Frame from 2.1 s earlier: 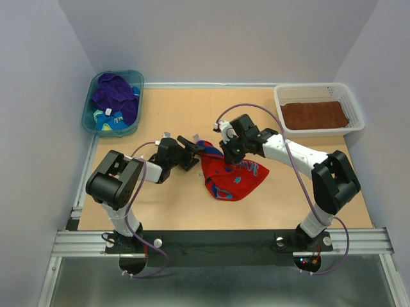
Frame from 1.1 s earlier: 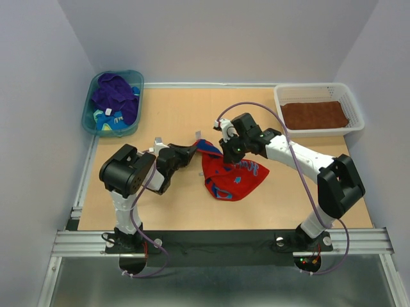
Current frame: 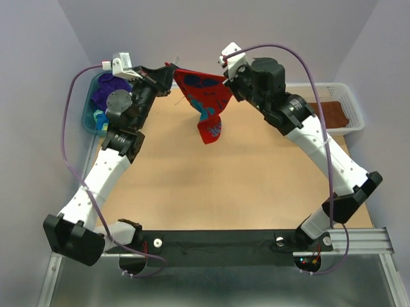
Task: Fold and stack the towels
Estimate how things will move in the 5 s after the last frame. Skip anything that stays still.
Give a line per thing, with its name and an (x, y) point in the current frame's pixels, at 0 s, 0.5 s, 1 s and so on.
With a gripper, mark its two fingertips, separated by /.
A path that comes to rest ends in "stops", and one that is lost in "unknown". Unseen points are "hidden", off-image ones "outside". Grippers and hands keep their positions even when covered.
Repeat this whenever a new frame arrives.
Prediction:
red and blue patterned towel: (204, 99) (200, 127) (200, 145) (207, 140) (207, 144) (207, 151) (207, 144) (207, 140) (207, 143) (207, 151) (207, 152)
robot's left gripper: (171, 64)/(171, 64) (169, 79)/(169, 79) (173, 72)/(173, 72) (184, 90)/(184, 90) (185, 109)/(185, 109) (181, 137)/(181, 137) (180, 117)/(180, 117) (187, 93)/(187, 93) (187, 106)/(187, 106) (182, 127)/(182, 127) (181, 151)/(181, 151)
robot's right gripper: (233, 77)/(233, 77) (242, 88)/(242, 88) (233, 77)/(233, 77) (229, 92)/(229, 92) (231, 114)/(231, 114) (228, 138)/(228, 138) (229, 121)/(229, 121) (234, 94)/(234, 94) (235, 104)/(235, 104) (232, 122)/(232, 122) (230, 144)/(230, 144)

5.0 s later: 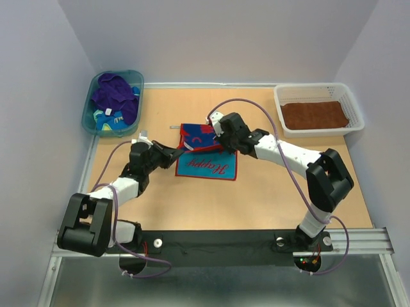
red and blue patterned towel: (207, 152) (206, 153) (206, 153) (211, 153) (211, 153) (211, 153) (213, 154) (215, 154) (215, 154) (217, 155) (217, 159)
robot's left gripper: (181, 151)/(181, 151) (180, 163)/(180, 163) (180, 162)/(180, 162) (161, 173)/(168, 164) (174, 170)/(182, 165) (186, 173)/(193, 170) (192, 175)/(196, 173) (195, 172)/(195, 172) (194, 168)/(194, 168) (191, 166)/(191, 166) (188, 180)/(188, 180)
robot's right gripper: (230, 144)/(230, 144) (228, 157)/(228, 157) (229, 156)/(229, 156) (244, 175)/(254, 170) (250, 163)/(257, 163) (244, 161)/(249, 163) (244, 166)/(249, 168) (244, 165)/(247, 166) (247, 165)/(247, 165) (249, 161)/(249, 161) (246, 175)/(246, 175)

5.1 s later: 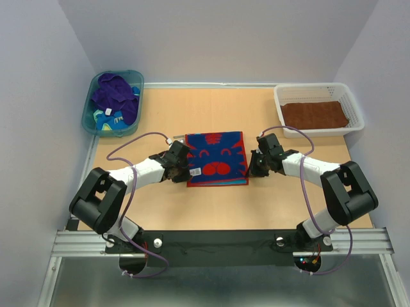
red and blue patterned towel: (217, 159) (218, 160) (220, 161) (222, 162) (224, 151) (227, 154) (227, 155) (227, 151) (227, 146) (228, 144) (228, 149)
robot's left gripper: (189, 180)/(189, 180) (190, 179)/(190, 179) (190, 184)/(190, 184) (194, 181)/(194, 181) (200, 161)/(200, 161) (197, 177)/(197, 177) (197, 176)/(197, 176) (202, 126)/(202, 126) (200, 88)/(200, 88) (198, 133)/(198, 133) (199, 155)/(199, 155)
robot's right gripper: (246, 175)/(246, 175) (247, 170)/(247, 170) (250, 187)/(250, 187) (252, 179)/(252, 179) (256, 148)/(256, 148) (258, 180)/(258, 180) (259, 175)/(259, 175) (260, 128)/(260, 128) (262, 89)/(262, 89) (261, 128)/(261, 128) (262, 147)/(262, 147)

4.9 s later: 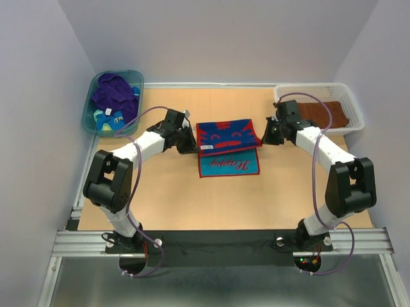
red and blue patterned towel: (228, 148) (228, 153) (228, 156) (228, 158) (229, 160) stops
robot's left gripper: (200, 151)/(200, 151) (199, 170)/(199, 170) (199, 174)/(199, 174) (200, 163)/(200, 163) (199, 180)/(199, 180) (190, 176)/(203, 173) (211, 134)/(212, 134) (207, 139)/(208, 139) (204, 142)/(206, 142) (204, 142)/(206, 141) (196, 139)/(207, 137)
robot's right gripper: (263, 142)/(263, 142) (260, 166)/(260, 166) (261, 171)/(261, 171) (262, 161)/(262, 161) (261, 184)/(261, 184) (263, 168)/(270, 169) (251, 130)/(254, 131) (255, 133)/(256, 134) (255, 130)/(256, 130) (256, 140)/(256, 140) (254, 128)/(259, 127)

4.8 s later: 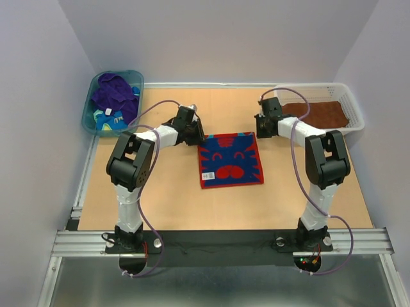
red and blue patterned towel: (230, 161) (230, 161) (230, 161) (231, 160) (232, 159) (232, 159) (229, 156) (227, 152) (225, 152) (226, 160) (227, 164)
robot's left gripper: (201, 142)/(206, 141) (186, 128)/(201, 131) (187, 128)/(200, 135) (193, 130)/(202, 136) (200, 130)/(206, 134) (203, 135)/(206, 137) (202, 134)/(202, 134) (199, 129)/(199, 129) (197, 130)/(197, 130) (198, 143)/(198, 143) (200, 163)/(200, 163)
robot's right gripper: (259, 136)/(260, 136) (247, 128)/(254, 124) (248, 135)/(253, 131) (251, 133)/(251, 133) (250, 133)/(250, 133) (250, 134)/(250, 134) (249, 131)/(249, 131) (247, 125)/(247, 125) (248, 125)/(248, 125) (251, 138)/(251, 138) (252, 152)/(252, 152)

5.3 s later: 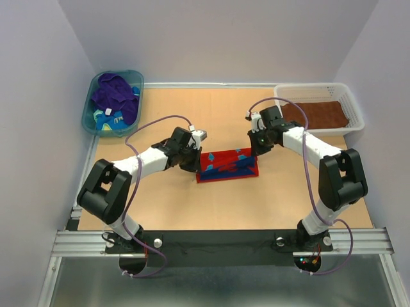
red and blue patterned towel: (227, 165) (227, 166) (227, 166) (227, 166) (223, 166) (219, 165) (215, 165) (214, 165) (212, 165) (211, 164) (209, 164)
robot's left gripper: (201, 170)/(201, 170) (200, 168)/(200, 169) (193, 161)/(205, 164) (203, 173)/(208, 173) (196, 175)/(199, 175) (193, 174)/(197, 173) (184, 170)/(197, 169) (213, 160)/(230, 166) (235, 176)/(247, 184) (234, 176)/(245, 184) (235, 177)/(235, 177)
robot's right gripper: (252, 154)/(252, 154) (252, 164)/(252, 164) (247, 158)/(252, 157) (249, 176)/(252, 176) (252, 168)/(255, 168) (246, 161)/(248, 161) (255, 155)/(260, 155) (263, 150)/(282, 155) (265, 162)/(283, 168) (266, 165)/(284, 172) (263, 167)/(280, 174)

